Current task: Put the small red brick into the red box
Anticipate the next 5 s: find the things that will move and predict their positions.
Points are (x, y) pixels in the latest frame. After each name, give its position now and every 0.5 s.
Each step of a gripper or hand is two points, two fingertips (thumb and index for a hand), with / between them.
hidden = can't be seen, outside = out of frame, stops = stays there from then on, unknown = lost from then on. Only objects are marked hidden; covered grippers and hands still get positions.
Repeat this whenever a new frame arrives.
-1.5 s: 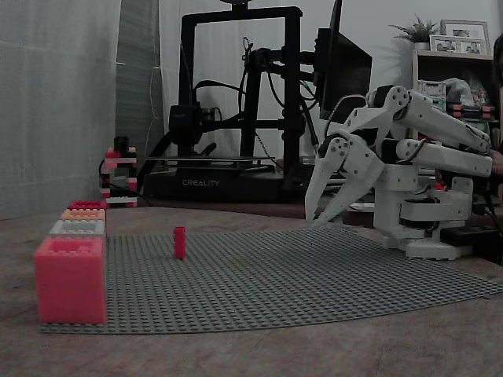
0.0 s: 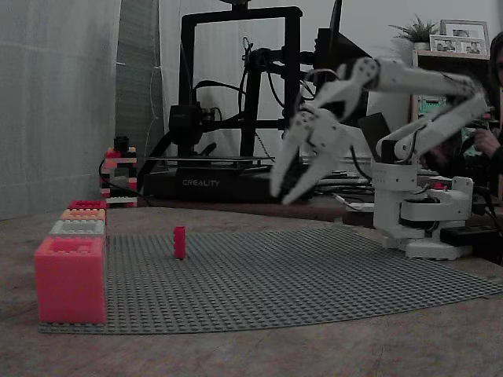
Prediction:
small red brick: (179, 243) (179, 243) (179, 243) (171, 229) (151, 196) (131, 163) (114, 175) (96, 188) hidden hidden hidden
human hand on the left: (434, 149)/(429, 153) (418, 152)/(414, 156) (414, 155)/(409, 159) (413, 154)/(408, 158) (411, 149)/(406, 153) (409, 144)/(404, 148) outside outside outside (409, 131)/(406, 136) (425, 146)/(420, 150)
human hand on the right: (477, 130)/(470, 135) (466, 117)/(457, 121) (460, 114)/(451, 120) (457, 114)/(448, 121) (453, 115)/(445, 122) (449, 116)/(441, 123) (444, 119)/(438, 126) (440, 121)/(435, 129) (438, 122)/(434, 130) (459, 114)/(451, 121) (479, 129)/(472, 134)
gripper: (276, 200)/(271, 196) (214, 219)/(199, 214) (187, 228)/(171, 223) (187, 239)/(173, 235) (186, 242)/(180, 241) (133, 166)/(129, 163) (110, 191)/(106, 188) (94, 198)/(91, 194) (90, 198)/(83, 189) (105, 169)/(105, 169) (233, 196)/(233, 196)

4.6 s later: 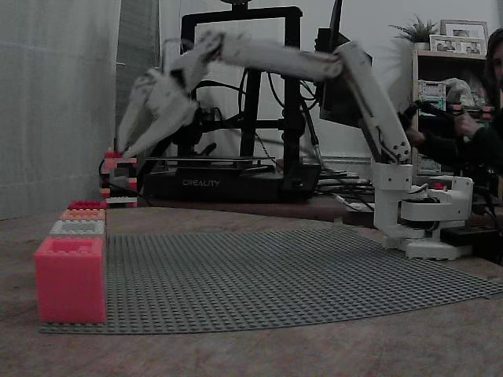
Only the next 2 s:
human hand on the left: (409, 131)/(406, 136) (428, 149)/(424, 153) outside outside outside
human hand on the right: (464, 112)/(455, 119) (483, 134)/(476, 138) (484, 156)/(481, 162) (487, 165)/(483, 171) (491, 170)/(486, 175)
gripper: (119, 156)/(119, 156) (261, 210)/(261, 210) (306, 222)/(306, 222) (313, 226)/(313, 226) (312, 225)/(312, 225)

